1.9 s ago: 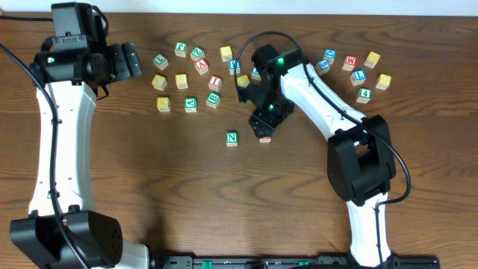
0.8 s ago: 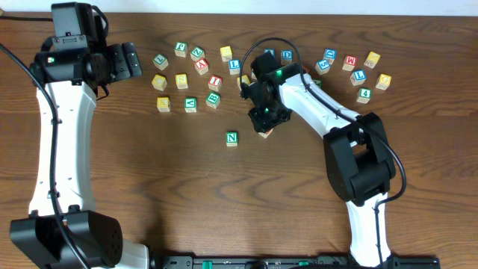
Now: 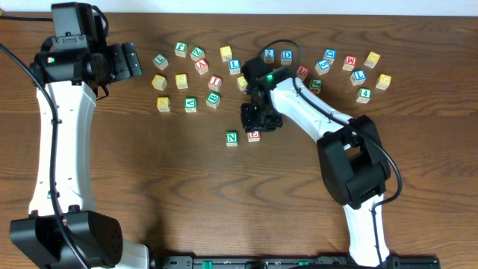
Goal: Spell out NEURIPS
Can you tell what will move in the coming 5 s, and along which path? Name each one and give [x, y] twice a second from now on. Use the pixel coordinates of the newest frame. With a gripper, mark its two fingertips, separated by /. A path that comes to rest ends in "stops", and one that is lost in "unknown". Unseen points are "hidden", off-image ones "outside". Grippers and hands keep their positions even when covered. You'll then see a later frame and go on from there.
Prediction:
robot's left gripper: [91, 71]/[131, 62] [91, 71]/[131, 62] [91, 71]/[131, 62] [91, 71]/[131, 62] [100, 75]/[139, 66] [174, 98]/[183, 96] [202, 117]/[218, 115] [213, 126]/[231, 125] [216, 132]/[234, 132] stops
robot's right gripper: [247, 131]/[256, 131] [242, 131]/[252, 132] [242, 127]/[256, 127] [247, 121]/[258, 120] [265, 98]/[281, 97] [293, 81]/[318, 82] [296, 80]/[324, 81] [297, 79]/[328, 80] stops

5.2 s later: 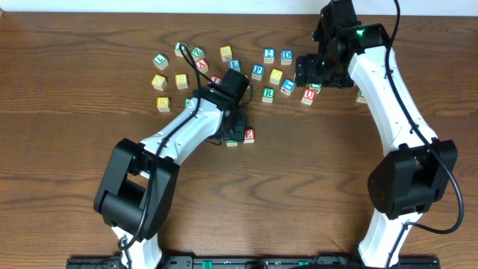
robot's left gripper: [220, 131]/[239, 134] [222, 135]/[240, 138] [225, 135]/[238, 137] [227, 132]/[237, 133] [230, 125]/[239, 127] [230, 124]/[239, 125] [229, 125]/[239, 127] [228, 126]/[238, 128] [225, 126]/[241, 129] [205, 115]/[223, 117] [201, 115]/[216, 115]
robot's right gripper: [298, 80]/[329, 81] [298, 81]/[329, 82] [298, 81]/[329, 82] [298, 81]/[329, 82] [298, 81]/[329, 82] [298, 81]/[329, 82] [298, 81]/[329, 82] [298, 81]/[329, 83] [298, 82]/[329, 83] [288, 86]/[315, 85] [270, 117]/[283, 116]

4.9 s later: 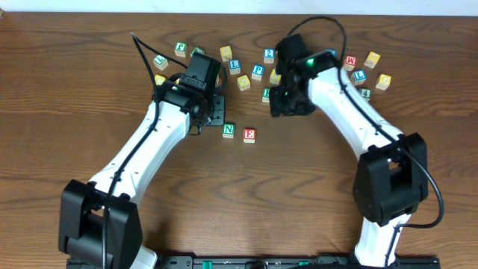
red E block: [249, 135] [249, 135] [248, 135] [244, 134] [242, 132] [242, 132] [243, 132] [243, 132] [243, 131] [242, 129] [240, 127]
robot's left gripper: [202, 113]/[218, 113] [188, 119]/[200, 118] [194, 126]/[206, 125] [197, 130]/[208, 129] [207, 131]/[218, 130] stops
robot's right gripper: [272, 113]/[290, 112] [264, 133]/[271, 133] [257, 141]/[262, 141] [252, 139]/[257, 139] [249, 134]/[254, 134] [249, 134]/[254, 134] [252, 137]/[256, 137] [254, 150]/[254, 150] [246, 143]/[246, 143] [244, 140]/[244, 140] [241, 136]/[241, 136]

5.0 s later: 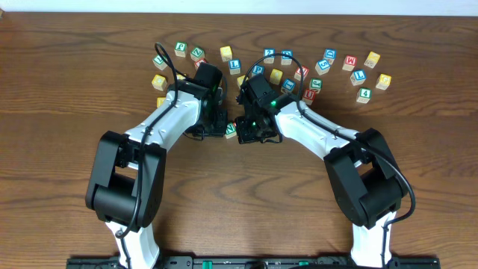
robot's right gripper: [241, 136]/[241, 136] [240, 135]/[240, 135] [252, 111]/[252, 111] [247, 116]/[247, 116] [247, 121]/[247, 121] [247, 131]/[247, 131] [248, 135]/[248, 135] [249, 136]/[249, 136] [249, 140]/[249, 140] [249, 140]/[249, 140] [253, 138]/[253, 138]

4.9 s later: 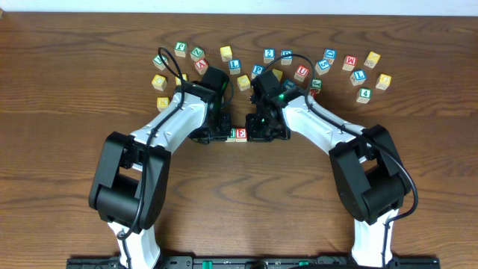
robot's left gripper: [213, 137]/[222, 137] [212, 137]/[221, 137] [208, 131]/[217, 131] [208, 129]/[218, 129] stops
robot's right gripper: [252, 138]/[252, 138] [254, 139]/[254, 139] [253, 131]/[254, 131] [253, 127]/[253, 127] [252, 128]/[252, 128] [251, 128]/[251, 128] stops

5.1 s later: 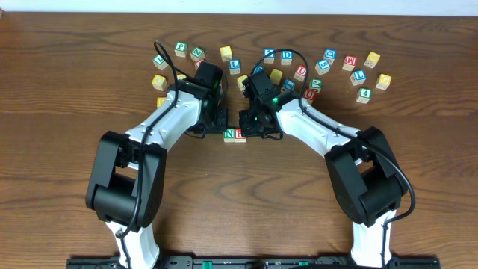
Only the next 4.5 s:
robot's left gripper: [210, 128]/[219, 128] [210, 128]/[219, 128] [210, 128]/[219, 128] [210, 128]/[219, 128] [205, 130]/[214, 130] [187, 116]/[197, 116] [155, 105]/[170, 103] [120, 85]/[159, 78] [98, 87]/[139, 79] [97, 86]/[138, 79]
robot's right gripper: [247, 129]/[247, 129] [247, 130]/[247, 130] [247, 130]/[247, 130] [246, 130]/[246, 130] [252, 129]/[252, 129] [257, 119]/[260, 119] [277, 102]/[287, 103] [273, 68]/[300, 67] [275, 71]/[310, 73] [294, 74]/[319, 80]

